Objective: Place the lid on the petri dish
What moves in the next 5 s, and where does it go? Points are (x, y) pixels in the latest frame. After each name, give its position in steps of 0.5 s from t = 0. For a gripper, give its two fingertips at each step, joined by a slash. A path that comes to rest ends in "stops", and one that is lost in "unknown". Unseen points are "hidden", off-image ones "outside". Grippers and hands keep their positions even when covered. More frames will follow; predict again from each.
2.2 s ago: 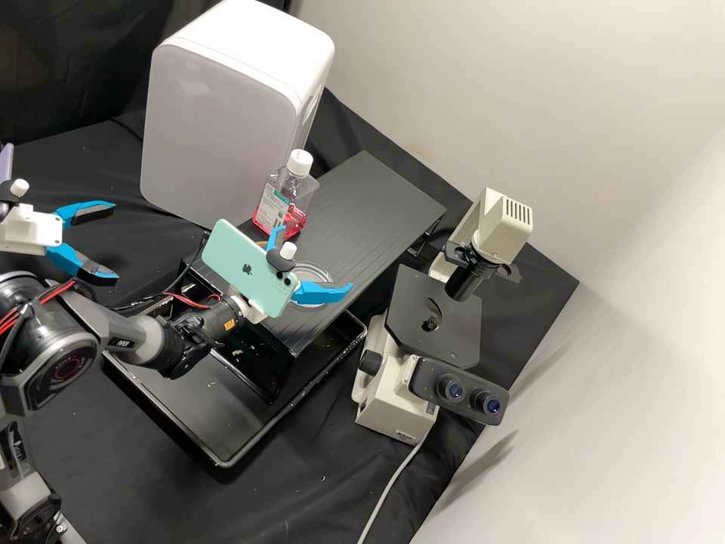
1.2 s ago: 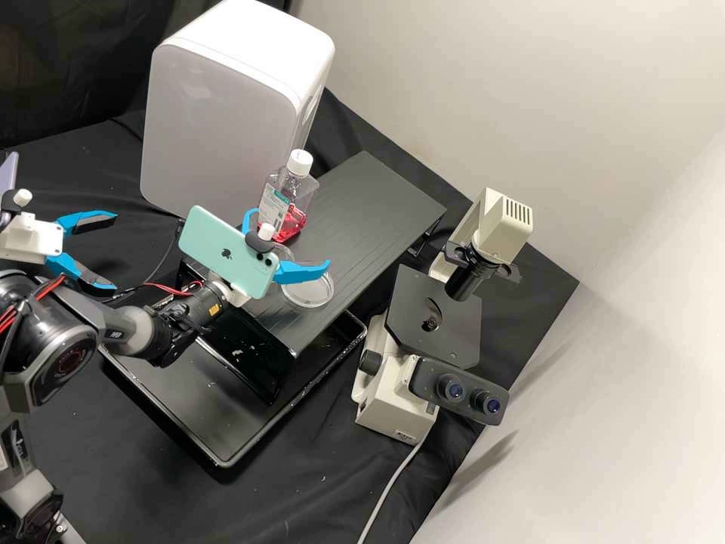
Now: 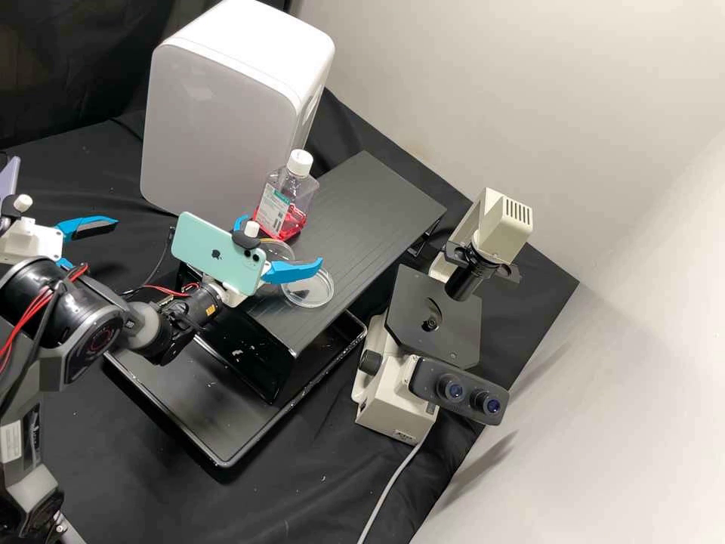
robot's right gripper: (316, 268)/(248, 224) (320, 275)/(252, 227) (314, 279)/(247, 235) (307, 269)/(262, 240) (308, 269)/(263, 240) (309, 269)/(265, 240) (320, 272)/(276, 240) (331, 286)/(267, 235) (317, 271)/(248, 225) (305, 267)/(234, 227) (313, 281)/(247, 244)

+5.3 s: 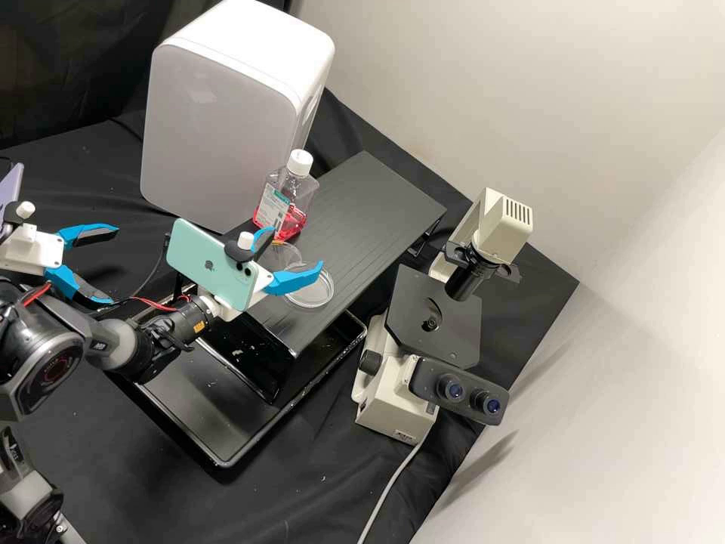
robot's right gripper: (326, 277)/(259, 228) (310, 266)/(239, 222) (306, 277)/(237, 238) (316, 280)/(251, 246) (316, 280)/(252, 245) (309, 275)/(262, 249) (304, 271)/(260, 247) (303, 270)/(258, 246) (303, 270)/(259, 244) (322, 291)/(282, 252) (321, 291)/(281, 250)

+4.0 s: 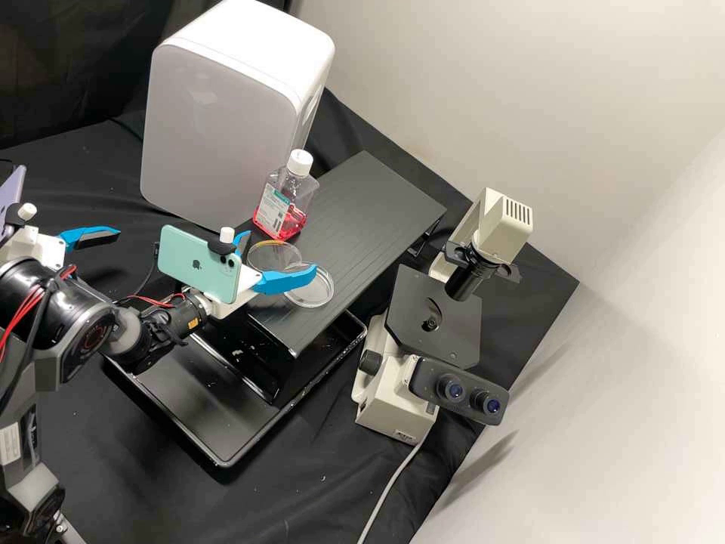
clear petri dish lid: (274, 261) (275, 261) (275, 261) (275, 264) (286, 267) (298, 274) (300, 273) (302, 278) stops
robot's right gripper: (306, 271)/(262, 247) (302, 269)/(258, 246) (302, 270)/(258, 246) (316, 276)/(273, 244) (321, 290)/(281, 249) (324, 294)/(283, 260) (327, 295)/(285, 262) (327, 299)/(288, 259) (327, 299)/(288, 259) (334, 310)/(274, 255) (331, 312)/(272, 258)

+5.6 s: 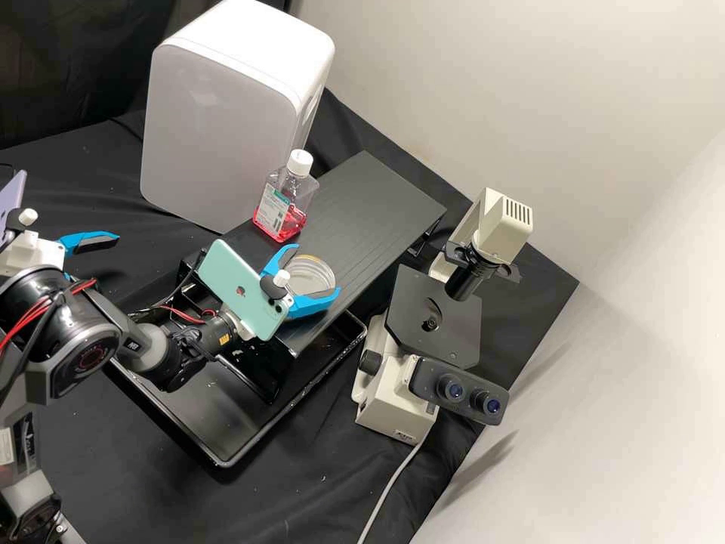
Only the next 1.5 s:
robot's right gripper: (326, 299)/(288, 259) (334, 309)/(274, 255) stops

